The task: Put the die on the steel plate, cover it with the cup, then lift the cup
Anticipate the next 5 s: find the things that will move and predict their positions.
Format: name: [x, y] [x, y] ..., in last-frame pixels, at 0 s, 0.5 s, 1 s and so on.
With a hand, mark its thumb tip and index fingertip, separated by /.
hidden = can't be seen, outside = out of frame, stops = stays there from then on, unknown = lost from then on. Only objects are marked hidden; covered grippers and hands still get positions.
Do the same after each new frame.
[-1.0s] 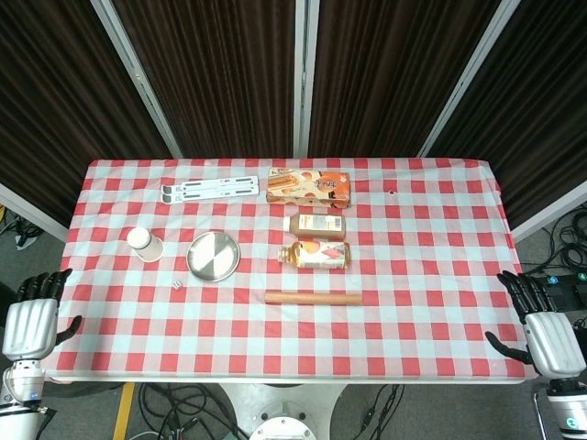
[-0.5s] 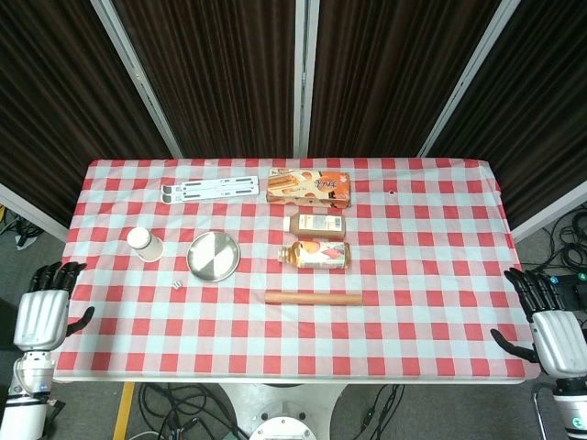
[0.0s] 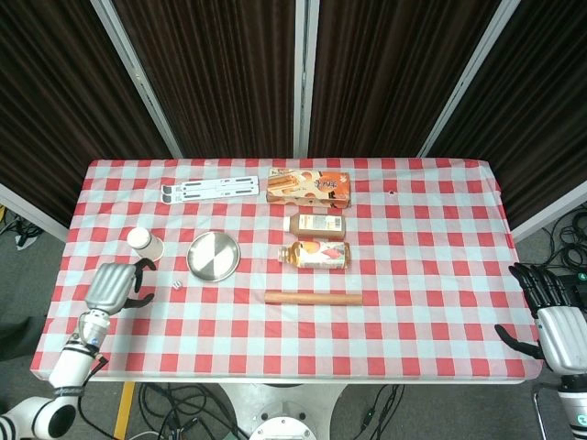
small white die: [177, 285] [177, 285] [177, 285] [179, 282] [193, 261] [198, 252] [198, 252] [198, 252] [198, 252] [198, 252] hidden
white paper cup: [146, 245] [146, 245] [146, 245] [146, 245] [146, 245] [146, 245] [146, 245] [146, 245] [145, 245] [152, 246] [194, 247]
left robot hand: [152, 295]/[154, 269] [176, 295]/[177, 274] [177, 291]/[178, 279] [180, 288]/[180, 278] [193, 271]/[196, 256] [183, 265]/[183, 235] [141, 262]/[131, 230] [142, 257]/[129, 226] [149, 252]/[138, 225] [156, 250]/[148, 228] [196, 252]/[191, 229]
right robot hand: [495, 325]/[509, 267] [496, 325]/[510, 267] [498, 326]/[512, 268] [499, 327]/[514, 269] [504, 329]/[520, 270] stops

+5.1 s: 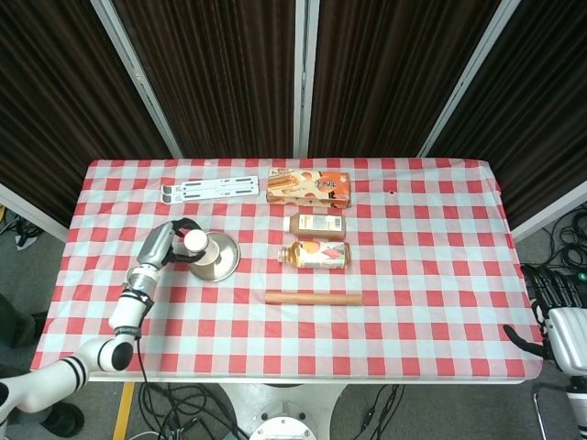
white paper cup: [202, 247] [205, 251] [211, 251] [202, 247] [203, 249] [200, 249] [193, 245] [199, 246] [195, 245] [191, 242] [172, 245]
round steel plate: [213, 256] [214, 256] [213, 256] [210, 254] [210, 255] [204, 252] stops
left robot hand: [204, 253]/[200, 229] [208, 256]/[204, 233] [221, 260]/[218, 236] [209, 254]/[205, 231] [209, 256]/[206, 232] [211, 258]/[207, 234] [200, 251]/[196, 228] [206, 253]/[202, 230] [206, 253]/[202, 230] [198, 248]/[193, 226] [176, 250]/[170, 227]

